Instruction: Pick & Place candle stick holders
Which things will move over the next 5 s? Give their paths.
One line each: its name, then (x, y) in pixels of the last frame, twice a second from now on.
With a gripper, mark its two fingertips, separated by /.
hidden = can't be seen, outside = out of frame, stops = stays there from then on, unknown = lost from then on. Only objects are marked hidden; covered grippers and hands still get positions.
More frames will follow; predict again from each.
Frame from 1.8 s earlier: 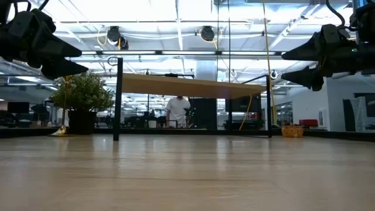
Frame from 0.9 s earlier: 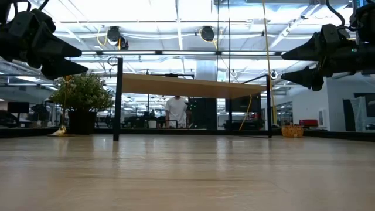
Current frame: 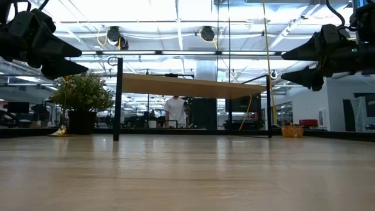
robot's left gripper: (90, 70)/(85, 56) (90, 70)/(85, 56) (90, 70)/(85, 56) (91, 66)/(86, 46) (91, 21)/outside (100, 13)/outside (87, 22)/(97, 2) (88, 24)/(98, 3) (66, 59)/(88, 51) (61, 57)/(85, 55) (62, 62)/(86, 65)
robot's right gripper: (284, 64)/(285, 79) (284, 64)/(285, 79) (284, 55)/(284, 74) (285, 37)/(282, 60) (287, 30)/(283, 53) (291, 19)/(284, 43) stops

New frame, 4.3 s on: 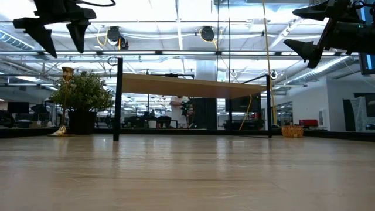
short brass candlestick holder: (64, 103) (64, 103) (64, 103) (64, 103) (64, 103) (64, 103) (64, 103) (64, 103) (64, 103) (78, 80) (91, 59)
robot's left gripper: (59, 60)/(83, 56) (60, 59)/(84, 60) (60, 65)/(84, 70) (57, 67)/(81, 72) (59, 72)/(84, 77) (58, 74)/(81, 78) (63, 75)/(76, 77) (65, 75)/(73, 77) (65, 75)/(74, 77) (67, 67)/(76, 68) (82, 31)/(90, 29)

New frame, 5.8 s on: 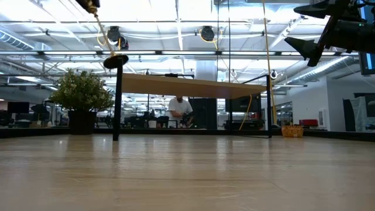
short brass candlestick holder: (105, 33) (135, 42) (148, 46) (148, 45) (147, 47) (144, 52) (142, 52) stops
robot's left gripper: (92, 14)/(99, 10) (132, 18)/(138, 16) (141, 28)/(147, 26) (142, 22)/(147, 21) (143, 24)/(148, 23) (143, 31)/(148, 30) (143, 31)/(148, 30) (142, 31)/(149, 30) (138, 27)/(147, 26) (128, 6)/outside outside

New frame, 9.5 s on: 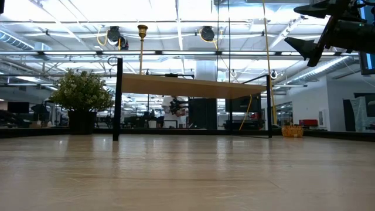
tall brass candlestick holder: hidden (92, 19) (151, 12) (189, 10) (177, 15) (168, 17) (171, 16) (172, 16) (172, 18) (174, 21) (180, 21)
robot's right gripper: (292, 16)/(285, 41) (292, 16)/(285, 41) (292, 16)/(285, 41) (292, 16)/(285, 41) (292, 17)/(285, 41) (294, 7)/(285, 34) outside/(255, 8) outside outside outside outside

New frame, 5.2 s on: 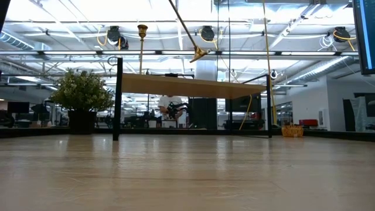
tall brass candlestick holder: (182, 21) (182, 20) (183, 19) (183, 18) (185, 18) (188, 16) (190, 18) (187, 20) (173, 23) (167, 26) (165, 25)

